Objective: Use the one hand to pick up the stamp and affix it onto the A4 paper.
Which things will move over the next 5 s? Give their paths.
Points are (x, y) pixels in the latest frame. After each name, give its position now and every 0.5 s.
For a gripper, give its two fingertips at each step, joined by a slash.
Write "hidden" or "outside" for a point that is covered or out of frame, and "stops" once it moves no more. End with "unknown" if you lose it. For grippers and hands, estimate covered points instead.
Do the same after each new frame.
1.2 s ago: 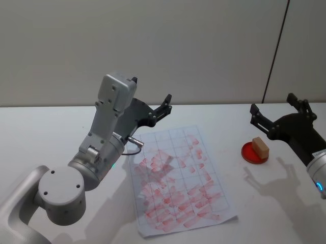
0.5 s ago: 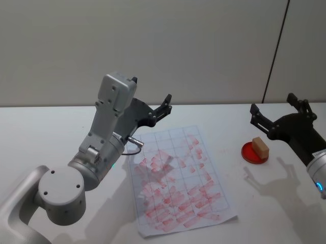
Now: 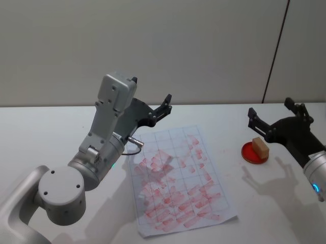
wooden block stamp: (260, 148) (260, 148) (260, 148) (260, 148) (260, 147) (260, 145) (260, 145) (258, 147) (258, 148) (257, 148) (244, 131)
robot's right gripper: (251, 113)/(285, 103) (250, 127)/(283, 118) (252, 136)/(283, 128) (250, 146)/(279, 138) (254, 149)/(271, 145) (258, 148)/(265, 147) (256, 146)/(263, 144) (255, 149)/(261, 147) (254, 152)/(261, 150) (254, 152)/(260, 151) (243, 133)/(250, 131)

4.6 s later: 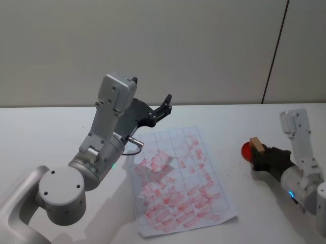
wooden block stamp: (257, 148) (241, 127) (220, 142) (198, 157) (195, 164) (193, 170) (191, 172) (194, 158) (213, 133) (238, 132) (253, 140)
robot's right gripper: (253, 151)/(260, 150) (238, 130)/(245, 128) (206, 142)/(212, 139) (195, 160)/(201, 156) (192, 171)/(198, 167) (190, 177)/(195, 174) (188, 179)/(194, 176) (190, 166)/(196, 162) (210, 134)/(216, 132) (236, 134)/(243, 132) (250, 143)/(257, 142)

